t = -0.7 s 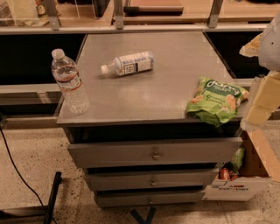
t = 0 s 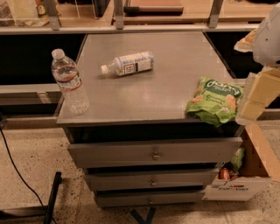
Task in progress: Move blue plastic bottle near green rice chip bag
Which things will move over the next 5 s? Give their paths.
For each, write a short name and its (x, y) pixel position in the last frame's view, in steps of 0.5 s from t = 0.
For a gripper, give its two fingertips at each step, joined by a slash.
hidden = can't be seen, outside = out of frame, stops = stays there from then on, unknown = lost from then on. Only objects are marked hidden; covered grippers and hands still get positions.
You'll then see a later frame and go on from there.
blue-labeled plastic bottle: (130, 64) (130, 64) (130, 64) (130, 64) (130, 64) (130, 64) (130, 64) (130, 64) (130, 65) (130, 66) (136, 67)
robot gripper: (241, 123)/(235, 48) (222, 100)/(213, 30) (202, 79)/(188, 17) (182, 64)/(164, 10) (163, 60)/(146, 13) (155, 66)/(142, 21) (148, 71)/(138, 30) (142, 75)/(135, 38) (138, 74)/(133, 47) (136, 73)/(133, 54) (144, 73)/(139, 55)

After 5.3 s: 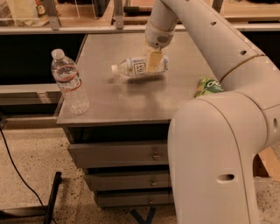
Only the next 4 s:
blue-labeled plastic bottle: (143, 67) (150, 64) (157, 62) (165, 61) (171, 65) (174, 71) (175, 73) (180, 74) (175, 73)
robot gripper: (150, 72)/(146, 53) (159, 69)/(151, 50) (167, 67)/(157, 46) (177, 66)/(164, 46) (184, 70)/(168, 51) (187, 74)/(169, 56) (188, 76)/(169, 59) (193, 77)/(173, 61) (190, 75)/(171, 57)

